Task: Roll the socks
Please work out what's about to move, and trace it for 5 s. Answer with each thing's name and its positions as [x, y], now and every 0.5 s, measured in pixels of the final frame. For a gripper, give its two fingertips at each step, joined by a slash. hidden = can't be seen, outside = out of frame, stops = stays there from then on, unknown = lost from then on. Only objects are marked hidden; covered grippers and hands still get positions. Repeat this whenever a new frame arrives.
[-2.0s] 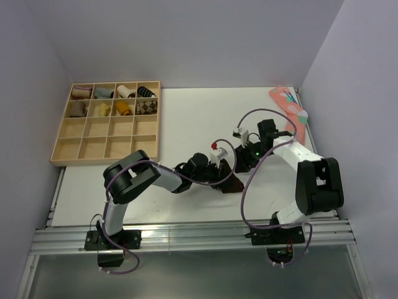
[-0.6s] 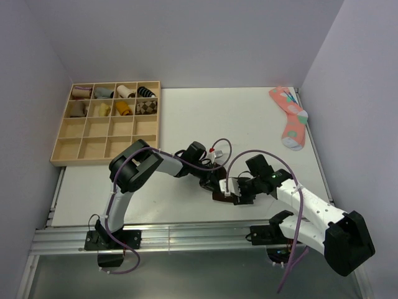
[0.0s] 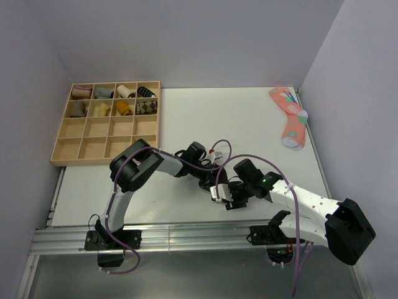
dark brown sock: [219, 185] [219, 185] [218, 186] [219, 186] [220, 186] [222, 185] [222, 185] [223, 185] [224, 185] stops
robot's left gripper: [222, 195]/[222, 195] [220, 195]/[221, 195] [218, 190]/[218, 190] [209, 175]/[210, 175] [207, 182]/[209, 184] [216, 191]/[220, 195] [218, 191]/[223, 198] [219, 190]/[227, 201] [221, 189]/[228, 199] [226, 191]/[230, 197] [230, 190]/[233, 194]
robot's right gripper: [229, 205]/[226, 194] [226, 201]/[224, 196] [225, 199]/[224, 195] [226, 199]/[225, 195] [227, 197]/[226, 195] [227, 196]/[227, 195] [228, 197]/[228, 195] [228, 197]/[228, 196] [229, 197]/[229, 196] [232, 196]/[233, 194] [231, 179]/[232, 175]

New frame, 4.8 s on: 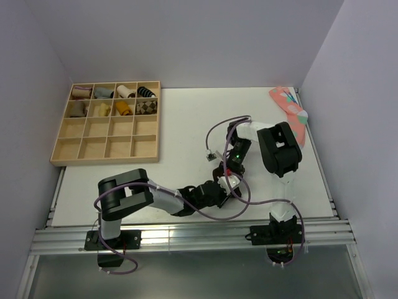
robot's left gripper: [229, 190]/[232, 194] [231, 190]/[233, 194] [228, 191]/[230, 194] [226, 195]/[227, 197] [225, 195]/[227, 195] [224, 195]/[226, 195] [224, 195]/[226, 195] [224, 195]/[225, 194] [222, 194]/[224, 193] [218, 185]/[219, 184] [211, 171]/[213, 171]
robot's right gripper: [233, 191]/[233, 188] [233, 168]/[236, 163] [240, 174]/[242, 166] [239, 192]/[238, 179] [236, 199]/[234, 186] [234, 205]/[231, 192] [231, 203]/[229, 190] [230, 203]/[228, 193] [228, 200]/[227, 194] [226, 195]/[226, 190] [229, 193]/[228, 189]

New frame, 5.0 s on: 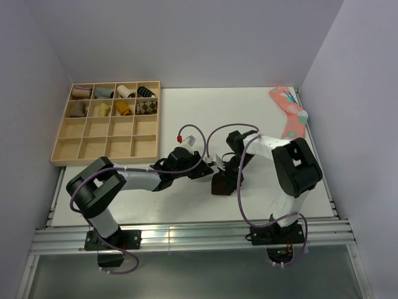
robot's left gripper: [211, 171]/[213, 171] [205, 184]/[210, 185] [217, 180]/[224, 188] [220, 180]/[227, 190] [220, 180]/[225, 188] [224, 182]/[227, 186] [227, 183]/[230, 186] [227, 183]/[230, 184] [226, 182]/[228, 183] [224, 183]/[226, 183] [222, 184]/[224, 184]
robot's right gripper: [229, 193]/[228, 189] [231, 189]/[231, 187] [231, 189]/[231, 187] [231, 189]/[232, 187] [231, 189]/[232, 187] [233, 189]/[233, 187] [235, 188]/[236, 186] [233, 169]/[237, 165] [240, 174]/[242, 165] [239, 185]/[239, 171] [234, 189]/[232, 175]

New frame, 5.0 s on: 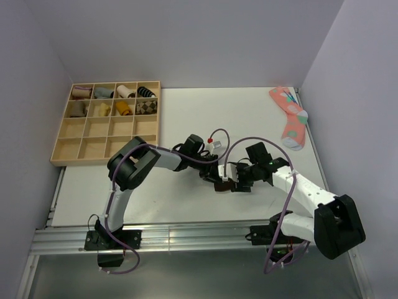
dark brown sock: [223, 183] [221, 184] [219, 184] [217, 184] [215, 182] [213, 180] stops
robot's left gripper: [222, 184]/[224, 184] [220, 184]/[222, 184] [218, 184]/[220, 183] [216, 184]/[218, 183] [213, 180]/[216, 178] [200, 172]/[204, 169] [201, 185]/[206, 180] [206, 192]/[211, 185] [209, 188]/[213, 180] [206, 186]/[210, 179] [208, 184]/[211, 177]
robot's right gripper: [233, 189]/[231, 175] [231, 192]/[228, 178] [228, 192]/[225, 180] [225, 188]/[223, 180] [223, 186]/[222, 179] [219, 183]/[219, 177] [219, 183]/[219, 177] [218, 183]/[219, 177] [217, 183]/[218, 178] [217, 185]/[218, 180] [216, 186]/[218, 181]

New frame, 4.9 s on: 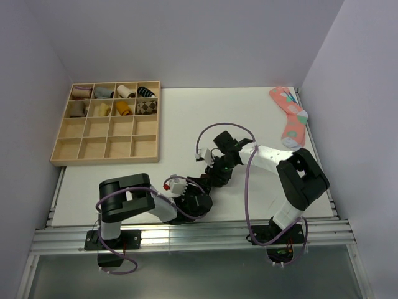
dark brown sock: [211, 180] [213, 182] [215, 184] [216, 186] [216, 188] [216, 190] [218, 191] [211, 184] [171, 135] [152, 122] [149, 120]
robot's left gripper: [208, 184]/[211, 177] [211, 184]/[214, 177] [214, 185]/[216, 179] [215, 186]/[217, 179] [215, 186]/[218, 179] [216, 186]/[217, 181] [215, 186]/[216, 182] [207, 182]/[209, 178] [161, 127]/[163, 123] [150, 118]/[152, 113] [147, 113]/[149, 109]
robot's right gripper: [216, 186]/[217, 181] [218, 190]/[219, 185] [220, 191]/[221, 187] [221, 192]/[221, 188] [221, 193]/[221, 190] [220, 195]/[221, 191] [218, 188]/[219, 181] [230, 172]/[234, 162] [238, 164]/[244, 154] stops

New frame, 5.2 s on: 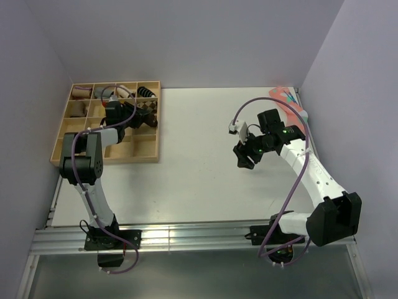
dark brown sock: [149, 119] [148, 124] [148, 124] [148, 125] [147, 126] stops
robot's left gripper: [147, 117]/[149, 112] [146, 122]/[148, 117] [145, 122]/[148, 118] [146, 125]/[150, 121] [143, 127]/[147, 122] [142, 127]/[146, 122] [140, 129]/[145, 124] [139, 130]/[145, 122] [137, 130]/[145, 121] [133, 129]/[143, 119] [125, 124]/[135, 113]
robot's right gripper: [238, 165]/[243, 155] [237, 167]/[242, 157] [237, 167]/[241, 158] [238, 169]/[242, 159] [238, 170]/[242, 161] [239, 172]/[242, 162] [239, 173]/[242, 164] stops

